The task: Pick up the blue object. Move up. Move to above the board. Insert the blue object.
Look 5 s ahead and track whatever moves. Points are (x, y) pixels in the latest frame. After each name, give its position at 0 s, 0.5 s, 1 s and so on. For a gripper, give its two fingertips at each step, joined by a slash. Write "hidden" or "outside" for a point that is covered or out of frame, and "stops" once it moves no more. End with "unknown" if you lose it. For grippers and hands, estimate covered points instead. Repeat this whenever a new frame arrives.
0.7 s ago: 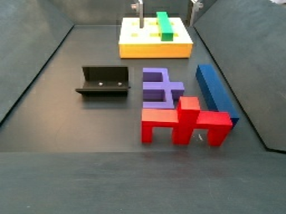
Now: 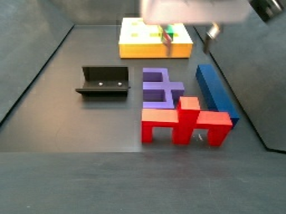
long blue bar: (216, 95) (216, 95) (216, 95) (216, 95) (216, 95) (215, 95) (218, 95) (215, 93) (219, 82) (234, 44) (252, 1)
gripper: (169, 55)/(204, 53) (186, 76)/(220, 76) (194, 82)/(228, 82) (196, 86)/(229, 86) (196, 90)/(229, 90) (205, 89)/(220, 89) (208, 89)/(222, 89) (205, 89)/(220, 89) (206, 83)/(221, 83) (221, 41)/(239, 42) outside

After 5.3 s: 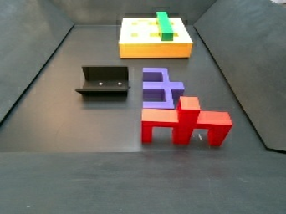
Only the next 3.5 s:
long blue bar: hidden hidden hidden hidden hidden (144, 11) (145, 22) (146, 25)
gripper: outside outside outside outside outside (137, 7)/(148, 7) (139, 21)/(149, 21) (138, 21)/(148, 22)

